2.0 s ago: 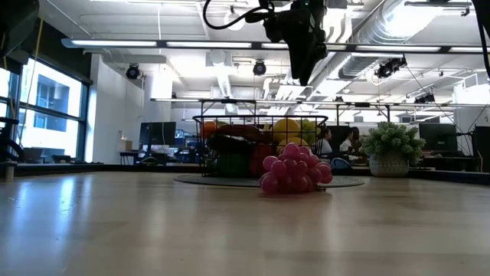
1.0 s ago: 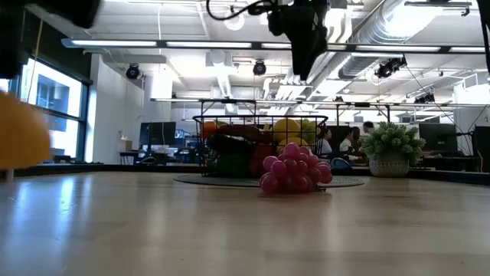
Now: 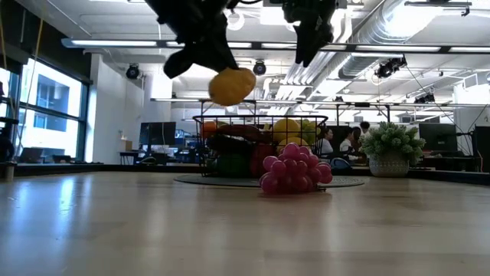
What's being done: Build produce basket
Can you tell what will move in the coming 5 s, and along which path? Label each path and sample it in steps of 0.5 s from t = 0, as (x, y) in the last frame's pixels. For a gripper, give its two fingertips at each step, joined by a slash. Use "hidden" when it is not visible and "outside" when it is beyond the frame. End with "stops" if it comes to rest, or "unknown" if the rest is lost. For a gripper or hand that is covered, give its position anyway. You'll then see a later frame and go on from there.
yellow mango: (232, 86) (233, 90) (234, 82) (236, 106) (240, 124) stops
robot's left gripper: (232, 75)/(235, 72) (233, 78)/(234, 77) (233, 71)/(234, 71) (237, 95)/(237, 96) (237, 99)/(237, 105) (227, 83)/(228, 89) (206, 68)/(205, 72) (184, 66)/(185, 63) (163, 71)/(165, 64) (156, 75)/(161, 70) (137, 81)/(139, 78)
robot's right gripper: (298, 64)/(304, 67) (293, 64)/(300, 67) (292, 63)/(303, 68) (290, 62)/(304, 68) (285, 56)/(301, 64) (280, 45)/(296, 56) (277, 42)/(289, 56) (288, 55)/(280, 67) (300, 93)/(279, 101) (315, 139)/(286, 145) (320, 182)/(295, 182)

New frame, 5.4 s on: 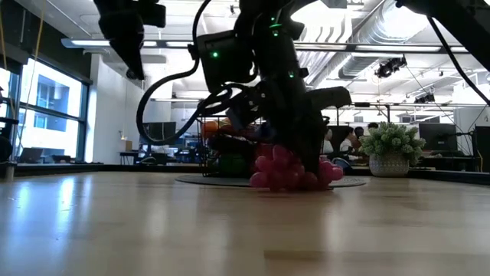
purple grape bunch: (293, 170) (287, 141) (280, 111) (274, 81) (278, 90) (282, 102) (286, 107) (281, 113) (269, 129) stops
robot's left gripper: (141, 80)/(141, 80) (155, 75)/(153, 76) (157, 74)/(154, 76) (160, 73)/(159, 74) (159, 73)/(164, 72) (158, 75)/(164, 73) (157, 78)/(163, 74) (157, 78)/(163, 74) (156, 78)/(161, 71) (129, 78)/(127, 70) (99, 66)/(87, 54)
robot's right gripper: (313, 182)/(309, 182) (297, 144)/(297, 144) (281, 96)/(282, 96) (283, 85)/(283, 85) (284, 92)/(284, 92) (289, 103)/(286, 101) (289, 102)/(284, 99) (287, 102)/(284, 101) (289, 102)/(289, 97) (282, 96)/(288, 93) (282, 88)/(291, 86)

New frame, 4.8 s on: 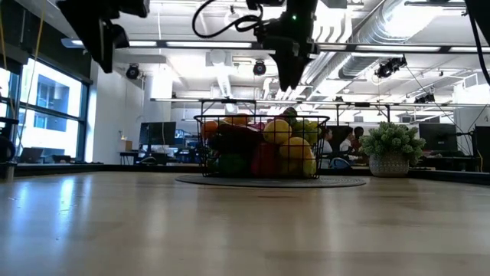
red grape bunch: hidden hidden hidden hidden hidden hidden hidden (54, 77) (130, 70) (205, 58) (228, 65)
robot's left gripper: (110, 73)/(102, 63) (49, 43)/(19, 22) outside outside outside outside outside outside (134, 66)/(134, 66) (212, 59)/(213, 59) (227, 58)/(227, 58)
robot's right gripper: (284, 92)/(293, 90) (280, 78)/(289, 78) (281, 68)/(290, 70) (279, 68)/(289, 70) (277, 67)/(287, 69) (273, 66)/(284, 69) (270, 60)/(283, 64) (259, 23)/(272, 30) (259, 26)/(272, 30) (262, 36)/(278, 36) (265, 42)/(282, 42)

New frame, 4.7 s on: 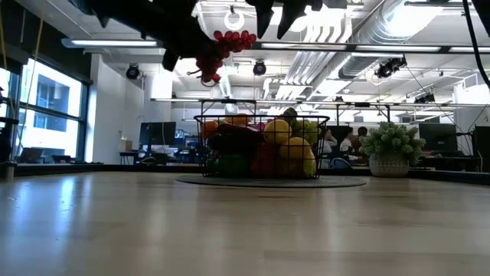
red grape bunch: (221, 53) (233, 73) (245, 93) (253, 112) (253, 118) stops
robot's left gripper: (220, 54)/(220, 54) (236, 67)/(236, 67) (253, 91)/(253, 91) (254, 109)/(258, 105) (251, 104)/(262, 96) (231, 87)/(240, 79) (227, 77)/(234, 68) (185, 64)/(188, 53) (149, 65)/(150, 50) (129, 63)/(126, 47) (129, 75)/(126, 60)
robot's right gripper: (261, 38)/(278, 39) (272, 43)/(290, 41) (278, 50)/(294, 47) (284, 58)/(298, 53) (285, 64)/(297, 59) (282, 65)/(296, 61) (260, 57)/(274, 59) (249, 46)/(264, 50) (237, 34)/(252, 38) (243, 22)/(258, 28) (255, 15)/(270, 21)

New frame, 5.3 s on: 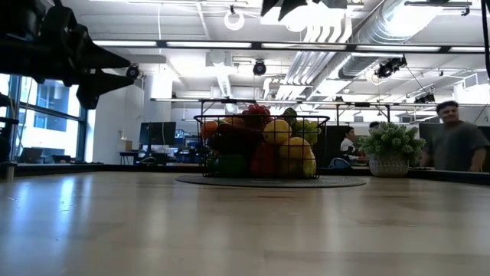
robot's right gripper: (261, 17)/(275, 21) (291, 25)/(305, 28) (310, 30)/(322, 38) (348, 36)/(355, 49) (366, 50)/(366, 66) (377, 67)/(375, 83) (381, 90)/(380, 103) stops

